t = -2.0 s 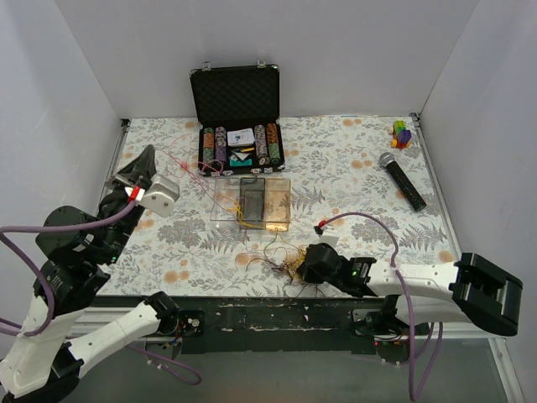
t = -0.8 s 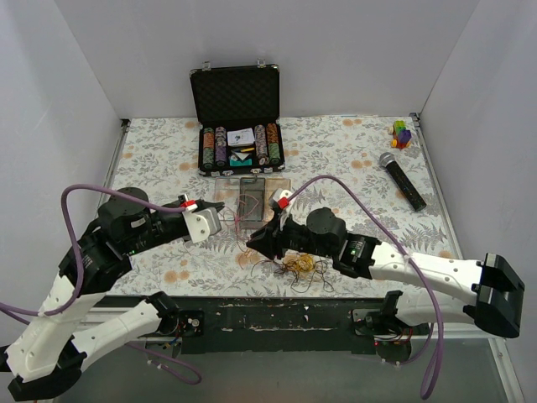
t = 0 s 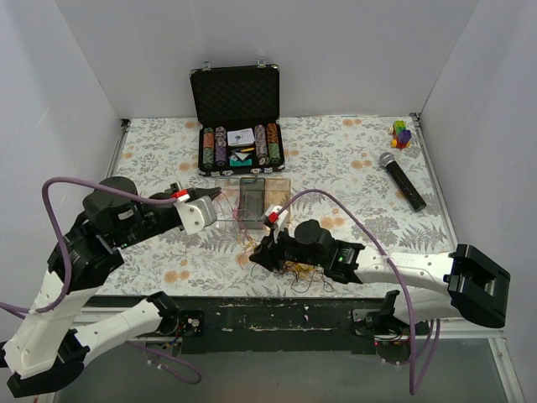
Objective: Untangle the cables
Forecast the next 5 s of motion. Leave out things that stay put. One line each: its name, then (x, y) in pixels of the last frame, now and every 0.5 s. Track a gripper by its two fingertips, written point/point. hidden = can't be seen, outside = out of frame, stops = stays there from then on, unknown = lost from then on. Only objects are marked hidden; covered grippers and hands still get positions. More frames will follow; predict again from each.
thin pink cable: (234, 220) (218, 222) (205, 206) (189, 187) (201, 201) (211, 210) (213, 217) (215, 218) (216, 212) (218, 193) (220, 166)
thin yellow cable: (285, 261) (281, 257) (285, 256) (296, 261) stops
robot's left gripper: (222, 188)/(222, 191) (204, 179)/(205, 182) (182, 169)/(183, 171) (161, 151)/(163, 153) (182, 169)/(183, 171) (197, 182)/(198, 184) (195, 186)/(196, 188) (195, 187)/(196, 189) (195, 187)/(196, 189) (165, 164)/(167, 166) (161, 132)/(163, 134)
robot's right gripper: (249, 257)/(253, 250) (265, 253)/(265, 253) (307, 272)/(307, 272) (310, 272)/(310, 272) (269, 246)/(281, 230) (237, 204)/(251, 184) (231, 214)/(239, 189) (221, 213)/(227, 187) (218, 201)/(218, 201) (278, 199)/(278, 199) (285, 196)/(285, 196)

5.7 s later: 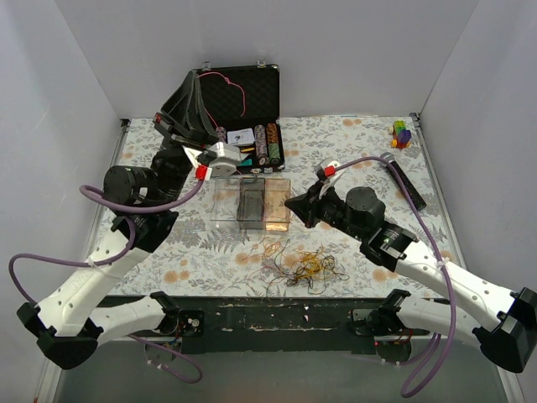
thin pink cable: (223, 126) (222, 128) (221, 130) (222, 125) (225, 119) (226, 127) (227, 140) (225, 159) (224, 176) (225, 184) (230, 167)
robot's left gripper: (195, 71)/(197, 72) (189, 76)/(191, 77) (196, 79)/(198, 80) (201, 68)/(203, 70) (203, 57)/(205, 58) (207, 70)/(209, 71) (209, 83)/(211, 84) (211, 114)/(212, 115) (216, 134)/(217, 135) (222, 142)/(223, 143) (219, 119)/(221, 121)

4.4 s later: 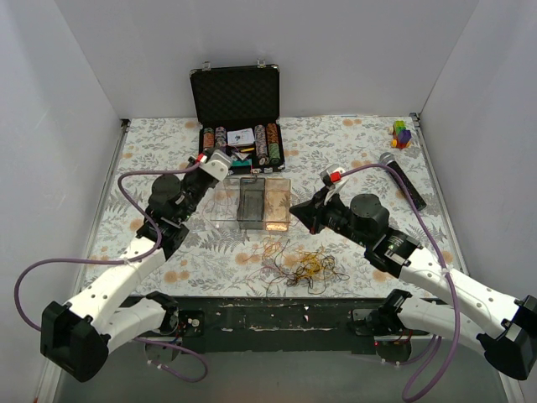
thin pink cable: (223, 188) (230, 168) (231, 163) (232, 165) (234, 167) (241, 159) (246, 155) (252, 156) (251, 159) (240, 164) (227, 175)
robot's left gripper: (220, 145)/(221, 146) (220, 119)/(222, 121) (224, 101)/(226, 102) (222, 117)/(224, 118) (229, 122)/(231, 124) (235, 104)/(237, 105) (239, 111)/(241, 112) (255, 111)/(257, 113) (250, 120)/(252, 121) (234, 130)/(236, 131) (206, 128)/(208, 129)

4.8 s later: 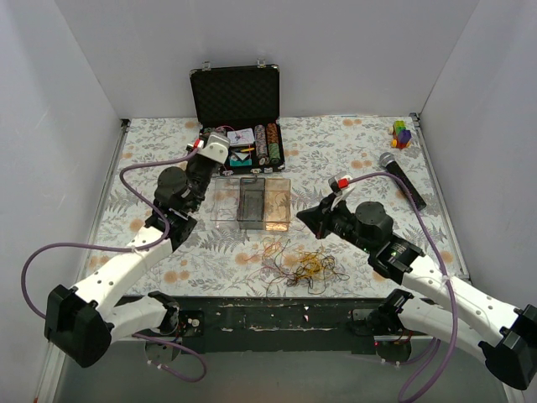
thin pink cable: (228, 170) (224, 185) (225, 198) (226, 201) (227, 202) (228, 203) (233, 205) (240, 207) (238, 204) (237, 199) (237, 193)
robot's left gripper: (215, 129)/(216, 130) (206, 143)/(208, 144) (216, 167)/(218, 169) (221, 186)/(222, 187) (231, 199)/(231, 200) (233, 198)/(234, 204) (231, 178)/(239, 203) (246, 194)/(255, 221) (258, 196)/(263, 216) (260, 202)/(260, 204) (240, 142)/(241, 144)
robot's right gripper: (298, 212)/(298, 212) (297, 213)/(297, 213) (298, 214)/(298, 214) (300, 215)/(300, 215) (301, 215)/(301, 215) (301, 215)/(301, 215) (294, 211)/(294, 211) (282, 193)/(282, 193) (268, 190)/(268, 190) (264, 183)/(264, 183) (256, 189)/(264, 180)

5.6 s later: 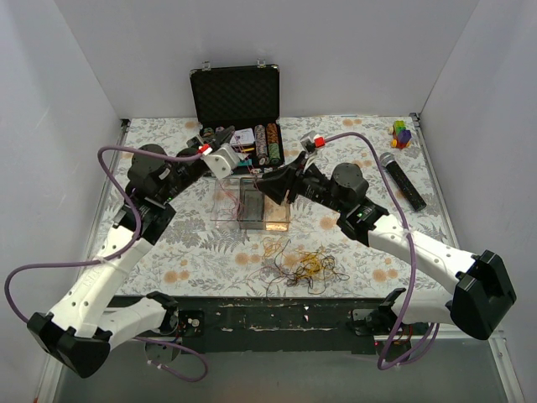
thin pink cable: (237, 186) (237, 184) (237, 183) (235, 185) (228, 189) (230, 192) (228, 187) (223, 164) (223, 160) (228, 176) (229, 185)
robot's left gripper: (232, 126)/(233, 127) (231, 113)/(232, 115) (229, 115)/(231, 117) (229, 119)/(230, 120) (208, 143)/(210, 145) (220, 149)/(222, 151) (219, 153)/(220, 155) (191, 99)/(193, 101) (190, 102)/(192, 104) (202, 124)/(203, 126) (207, 140)/(209, 141)
robot's right gripper: (255, 184)/(262, 176) (257, 176)/(264, 169) (254, 175)/(266, 166) (265, 187)/(277, 176) (262, 192)/(272, 179) (258, 194)/(265, 183) (255, 185)/(263, 172) (271, 192)/(280, 180) (277, 196)/(287, 186) (280, 198)/(290, 189) (283, 199)/(293, 191)

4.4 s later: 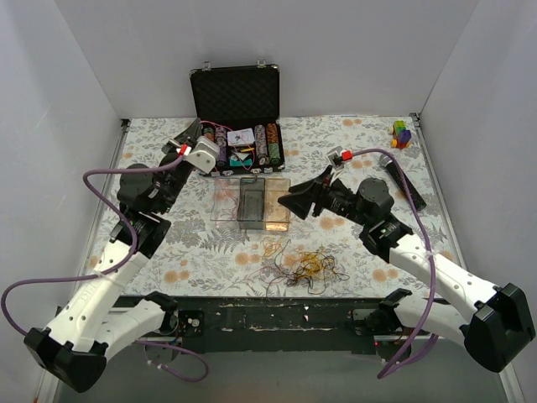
thin pink cable: (227, 172) (229, 184) (229, 191) (228, 200) (227, 203) stops
robot's left gripper: (198, 118)/(200, 119) (205, 138)/(207, 139) (208, 139)/(209, 140) (199, 165)/(201, 166) (200, 177)/(202, 179) (213, 179)/(214, 181) (227, 194)/(227, 196) (232, 182)/(233, 193) (221, 158)/(230, 179) (240, 195)/(241, 213) (248, 205)/(247, 220)
robot's right gripper: (279, 197)/(289, 188) (283, 198)/(293, 190) (284, 200)/(294, 192) (285, 202)/(295, 195) (286, 206)/(295, 200) (289, 209)/(298, 204) (292, 208)/(301, 202) (292, 209)/(301, 205) (287, 204)/(297, 200) stops

